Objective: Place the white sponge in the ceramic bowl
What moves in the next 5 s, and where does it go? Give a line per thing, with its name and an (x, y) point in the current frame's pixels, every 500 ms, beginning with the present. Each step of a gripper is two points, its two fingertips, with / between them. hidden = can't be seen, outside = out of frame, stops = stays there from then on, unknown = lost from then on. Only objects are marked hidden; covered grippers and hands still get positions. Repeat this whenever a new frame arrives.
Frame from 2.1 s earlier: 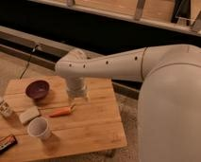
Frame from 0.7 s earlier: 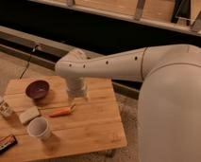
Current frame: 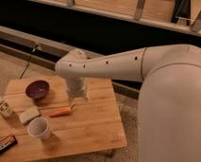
robot's right gripper: (71, 106)/(90, 104) (71, 106)/(90, 104) (68, 103)/(88, 100) (54, 102)/(73, 94) (41, 102)/(59, 92) (32, 103)/(50, 92) (27, 107)/(44, 96) (26, 112)/(41, 99) (25, 116)/(38, 100) (26, 116)/(37, 99) (25, 116)/(30, 98)

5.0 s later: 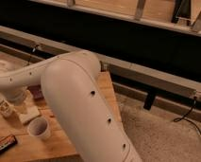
robot's right gripper: (25, 116)/(30, 98) (26, 118)/(29, 101) (24, 121)/(25, 104) (26, 122)/(25, 107) (25, 124)/(22, 109) (26, 123)/(24, 109) (30, 122)/(27, 108) (30, 123)/(27, 109) (29, 123)/(26, 110) (30, 123)/(27, 111) (29, 117)/(28, 115)

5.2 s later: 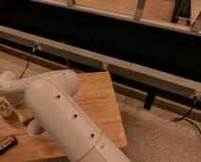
white sponge: (28, 114) (29, 103) (31, 92) (32, 83) (34, 84) (34, 85) (35, 87) (37, 88) stops
robot's right gripper: (26, 115)/(26, 114) (23, 103)/(23, 102) (30, 88)/(31, 87) (34, 85)/(34, 84) (34, 86)/(34, 84) (33, 87)/(34, 86) (36, 88)/(36, 87) (37, 90)/(37, 89) (38, 91)/(38, 89) (37, 96)/(39, 87) (36, 98)/(39, 83)

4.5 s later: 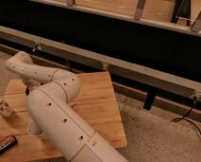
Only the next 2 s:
robot's right gripper: (37, 96)/(39, 87) (36, 98)/(39, 83) (36, 98)/(40, 82) (36, 95)/(39, 79) (38, 90)/(42, 74)

